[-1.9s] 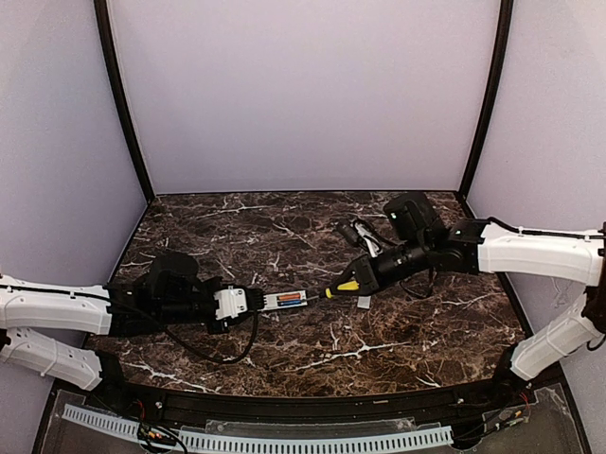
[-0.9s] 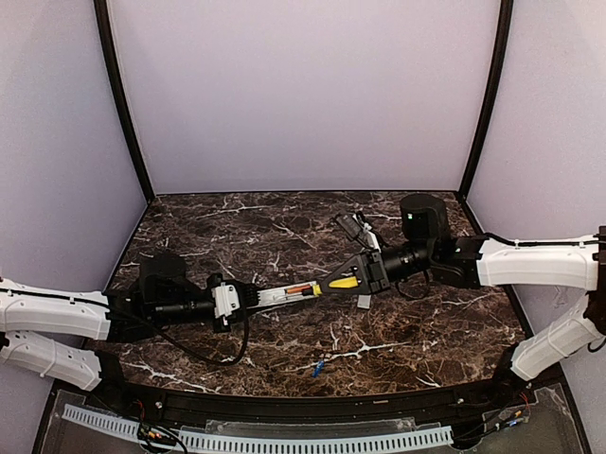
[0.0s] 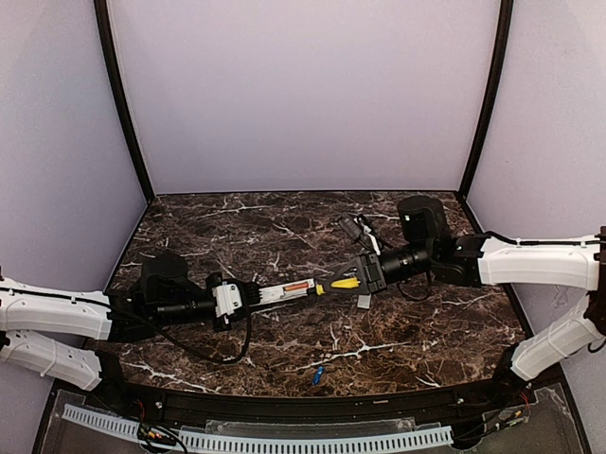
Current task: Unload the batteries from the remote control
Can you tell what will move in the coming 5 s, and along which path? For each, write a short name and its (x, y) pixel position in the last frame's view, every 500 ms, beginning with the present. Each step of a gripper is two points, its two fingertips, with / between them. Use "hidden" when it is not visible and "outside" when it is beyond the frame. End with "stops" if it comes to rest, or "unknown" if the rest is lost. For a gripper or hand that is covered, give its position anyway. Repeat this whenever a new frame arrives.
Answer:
white remote control: (275, 294) (278, 286) (276, 281) (276, 291) (287, 291) (295, 290) (298, 289) (299, 288) (299, 290) (297, 294) (297, 298)
yellow-handled screwdriver: (328, 287) (339, 269) (358, 260) (361, 271) (354, 284) (339, 285) (338, 280) (339, 278) (338, 280) (336, 284) (336, 288)
orange battery: (296, 287) (298, 277) (290, 269) (286, 277) (296, 277) (306, 274) (309, 272) (310, 271) (309, 273) (308, 277) (310, 283)
left gripper: (259, 306)/(256, 291) (262, 299)/(258, 284) (269, 294)/(257, 284) (277, 302)/(262, 294) (285, 305)/(272, 296) (292, 306)/(278, 296) (294, 305)/(281, 295) (294, 305)/(281, 295) (293, 307)/(280, 297) (292, 311)/(279, 300) (290, 314)/(278, 302)
right gripper: (327, 291)/(323, 281) (338, 273)/(337, 264) (359, 265)/(359, 255) (363, 275)/(363, 266) (355, 288)/(353, 279) (339, 289)/(337, 280) (338, 284)/(337, 275) (339, 282)/(338, 273) (338, 285)/(337, 275) (336, 288)/(335, 279) (336, 292)/(335, 283)

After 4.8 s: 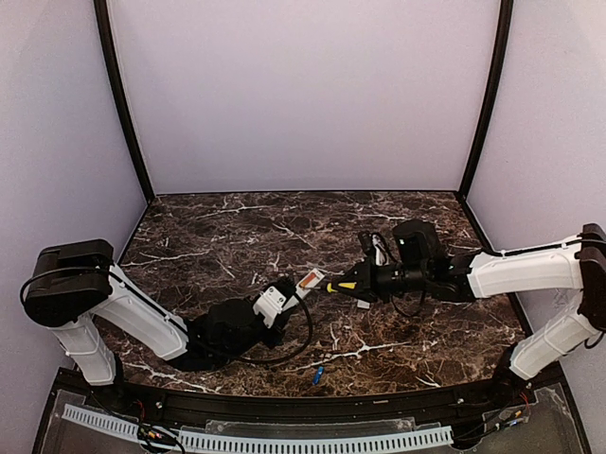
white remote control: (296, 296) (297, 300) (295, 304) (297, 302) (292, 299) (283, 299) (276, 304) (276, 306) (276, 308) stops
yellow-handled screwdriver: (335, 287) (338, 289) (335, 296) (335, 297) (342, 295) (344, 285) (338, 273) (330, 283) (322, 292) (314, 300) (308, 303)
orange battery: (308, 280) (312, 287) (312, 293) (315, 291) (310, 288) (302, 290) (296, 297) (296, 300) (296, 302) (296, 305) (292, 306)
left gripper: (291, 313)/(278, 302) (289, 315)/(278, 303) (287, 318)/(277, 305) (287, 316)/(278, 303) (281, 313)/(273, 299) (271, 311)/(265, 296) (262, 313)/(260, 297) (262, 314)/(260, 299) stops
right gripper: (335, 290)/(334, 282) (338, 294)/(336, 285) (336, 301)/(334, 290) (336, 302)/(335, 291) (344, 301)/(344, 290) (346, 291)/(346, 279) (341, 280)/(341, 268) (334, 288)/(333, 276) (328, 296)/(325, 285) (321, 303)/(317, 293) (315, 306)/(311, 296)

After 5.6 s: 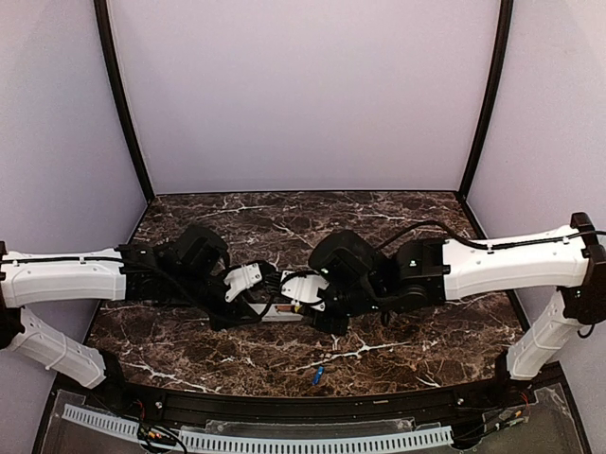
white remote control: (272, 312) (268, 305) (268, 302) (268, 302) (269, 302) (263, 294) (260, 287) (256, 279) (249, 263) (243, 255) (242, 246)
yellow-handled screwdriver: (300, 306) (288, 309) (286, 309) (284, 310) (281, 311) (286, 299) (292, 286) (298, 278) (307, 276) (306, 250) (297, 230)
orange battery: (286, 308) hidden hidden hidden hidden hidden hidden (276, 271) (267, 253) (261, 241) (257, 233)
left gripper: (257, 320)/(257, 305) (254, 314)/(256, 298) (254, 311)/(256, 295) (254, 310)/(256, 294) (254, 310)/(257, 294) (251, 302)/(251, 287) (248, 297)/(246, 281) (245, 289)/(241, 274) (239, 276)/(232, 262) (233, 269)/(225, 256) (231, 261)/(223, 249)
right gripper: (307, 309)/(303, 300) (295, 313)/(292, 304) (293, 314)/(290, 305) (290, 315)/(288, 306) (288, 317)/(286, 307) (292, 305)/(290, 295) (296, 292)/(294, 281) (301, 284)/(299, 273) (308, 282)/(307, 270) (306, 254)/(306, 244) (296, 234)/(297, 225)

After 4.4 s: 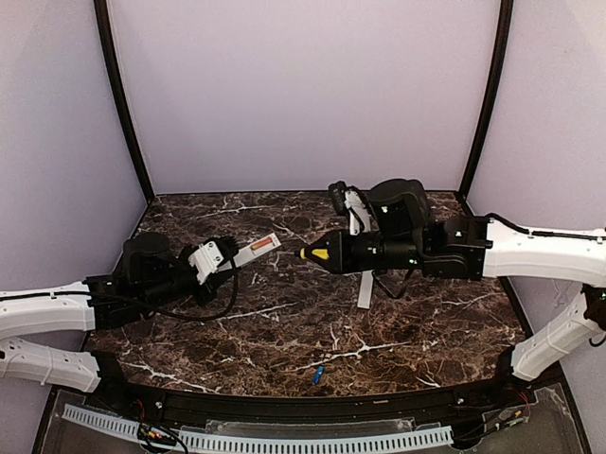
white remote control: (243, 256) (242, 247) (241, 244) (244, 252) (250, 269) (254, 280) (255, 282) (255, 283) (255, 283) (254, 285) (252, 291)
yellow-handled screwdriver: (308, 253) (299, 234) (293, 230) (302, 234) (309, 246) (306, 259) (305, 261) (306, 262) (305, 263) (302, 267) (296, 274)
orange battery: (261, 243) (258, 235) (257, 231) (261, 241) (270, 261) (274, 274) (275, 276) (276, 276) (276, 277) (274, 279) (272, 285)
left gripper: (233, 270)/(225, 257) (232, 263)/(223, 250) (231, 260)/(223, 247) (234, 267)/(227, 254) (239, 281)/(235, 267) (241, 291)/(239, 276) (241, 293)/(239, 278) (242, 293)/(239, 278) (242, 293)/(240, 278) (242, 295)/(239, 280) (241, 300)/(238, 285)
right gripper: (308, 258)/(308, 248) (298, 238)/(299, 229) (293, 233)/(293, 224) (302, 238)/(302, 228) (311, 250)/(309, 240) (310, 263)/(307, 253) (310, 266)/(307, 256) (310, 267)/(307, 256) (310, 267)/(307, 257) (307, 271)/(304, 261) (302, 278)/(298, 268)

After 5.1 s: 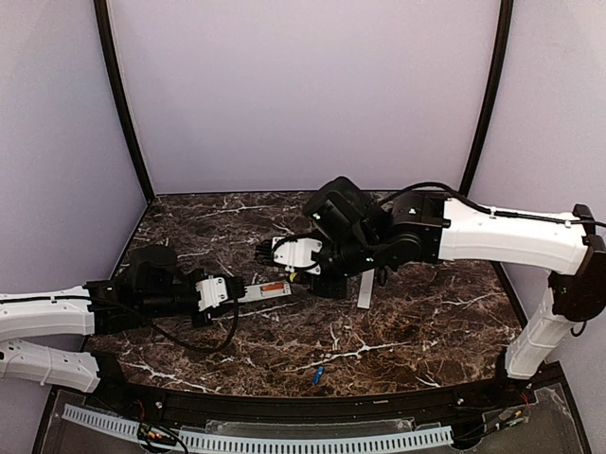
white remote control: (251, 292) (250, 303) (247, 313) (245, 318) (244, 319) (242, 319) (239, 319) (236, 318) (237, 318) (245, 298) (253, 274)
yellow-handled screwdriver: (294, 276) (283, 291) (280, 298) (281, 300) (283, 299) (279, 299) (275, 298) (270, 297) (272, 296) (306, 279) (344, 259)
orange battery: (272, 287) (269, 298) (268, 309) (267, 315) (266, 317) (264, 317) (260, 317) (279, 342) (300, 349) (313, 347) (321, 345)
left gripper: (241, 302)/(238, 287) (240, 312)/(238, 297) (238, 321)/(237, 306) (238, 326)/(237, 310) (238, 327)/(237, 312) (237, 327)/(236, 312) (236, 327)/(235, 312) (235, 326)/(233, 311) (236, 325)/(234, 310) (242, 307)/(237, 293) (248, 286)/(239, 273)
right gripper: (300, 280)/(296, 270) (290, 295)/(285, 286) (288, 300)/(282, 292) (288, 302)/(282, 294) (289, 301)/(282, 293) (285, 301)/(278, 293) (280, 299)/(273, 292) (276, 297)/(268, 289) (278, 296)/(270, 288) (310, 282)/(305, 272) (351, 266)/(349, 255)

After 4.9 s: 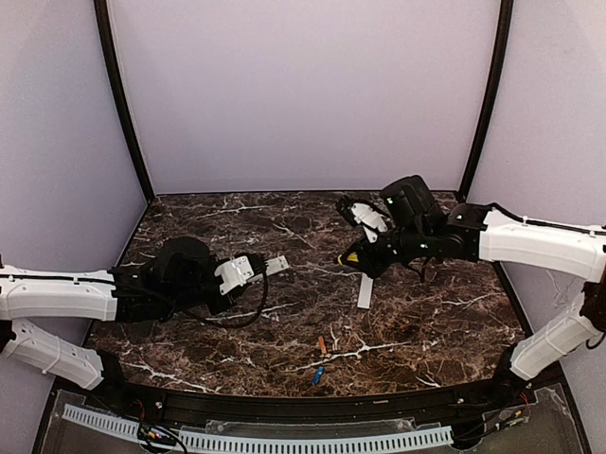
white remote control: (255, 273) (240, 276) (233, 284) (232, 293) stops
yellow-handled screwdriver: (344, 259) hidden hidden hidden hidden (408, 287) stops
left gripper: (249, 286)/(241, 272) (243, 286)/(230, 280) (239, 292)/(224, 290) (239, 301)/(223, 299) (240, 305)/(222, 303) (242, 306)/(220, 305) (244, 305)/(218, 303) (237, 297)/(211, 295) (191, 265)/(166, 264) (169, 267)/(145, 265) (165, 271)/(141, 270)
right gripper: (347, 265)/(345, 253) (374, 272)/(382, 268) (388, 279)/(399, 278) (393, 280)/(404, 279) (401, 282)/(412, 281) (403, 288)/(416, 287) (402, 290)/(418, 289) (401, 280)/(420, 279) (407, 229)/(421, 227) (443, 225)/(457, 224) (460, 238)/(474, 237)

